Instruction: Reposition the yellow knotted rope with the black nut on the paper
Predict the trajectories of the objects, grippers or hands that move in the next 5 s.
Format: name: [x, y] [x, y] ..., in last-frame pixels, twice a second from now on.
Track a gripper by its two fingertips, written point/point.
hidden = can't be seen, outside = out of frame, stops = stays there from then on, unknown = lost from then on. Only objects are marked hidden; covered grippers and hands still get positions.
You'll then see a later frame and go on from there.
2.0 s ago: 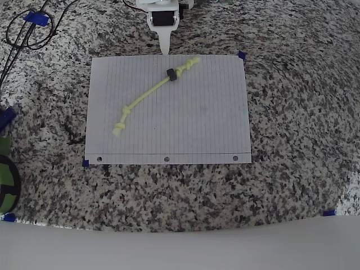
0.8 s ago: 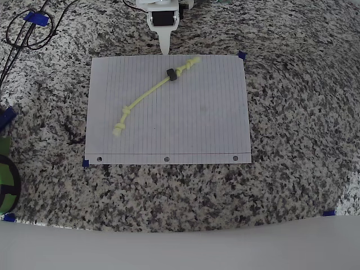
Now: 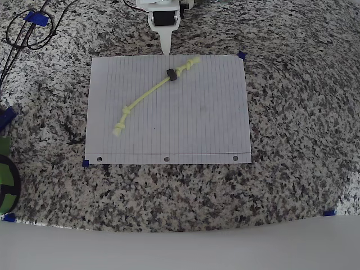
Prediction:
yellow knotted rope: [152, 92] [152, 92] [152, 92] [152, 92] [152, 92] [152, 92] [152, 92] [152, 92] [148, 87] [149, 73] [144, 46]
black hex nut: [172, 74] [172, 74] [172, 74] [172, 74] [172, 74] [172, 74] [172, 74] [172, 74] [169, 73] [163, 71] [149, 65]
white robot gripper: [166, 53]/[166, 55] [166, 53]/[166, 55] [173, 52]/[174, 55] [179, 55]/[182, 60] [180, 55]/[187, 63] [179, 57]/[189, 67] [182, 61]/[193, 71] [184, 63]/[196, 72] [183, 62]/[189, 67] [174, 50]/[178, 55] [151, 29]/[150, 34]

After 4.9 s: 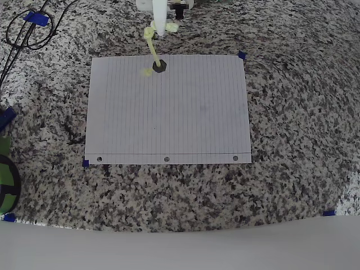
yellow knotted rope: [154, 48] [102, 37] [109, 51] [141, 62] [163, 72] [169, 80] [169, 80] [169, 80] [169, 80] [168, 80] [160, 80]
black hex nut: [159, 66] [106, 58] [112, 64] [128, 68] [143, 71] [143, 72] [143, 72] [143, 72] [143, 72] [143, 72] [139, 72]
white robot gripper: [161, 31]/[161, 35] [109, 23]/[107, 26] [114, 42]/[113, 47] [165, 54]/[167, 59] [195, 64]/[204, 66] [191, 64]/[202, 67] [154, 70]/[159, 77] [134, 76]/[139, 88] [120, 78]/[130, 90] [117, 80]/[128, 92] [113, 80]/[116, 87]

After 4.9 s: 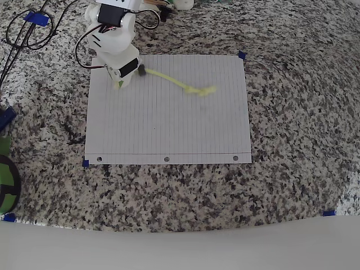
yellow knotted rope: [164, 79] [144, 84] [124, 89] [129, 88] [140, 86] [151, 84] [160, 86] [169, 90] [173, 93] stops
black hex nut: [142, 70] [130, 81] [118, 93] [125, 95] [137, 95] [148, 96] [151, 96] stops
white robot gripper: [116, 80]/[120, 88] [99, 78]/[101, 85] [83, 76]/[82, 82] [101, 73]/[102, 77] [128, 69]/[133, 72] [154, 65]/[164, 66] [176, 66]/[190, 64] [197, 69]/[215, 62] [196, 70]/[225, 60] [184, 67]/[207, 61] [171, 64]/[182, 62]

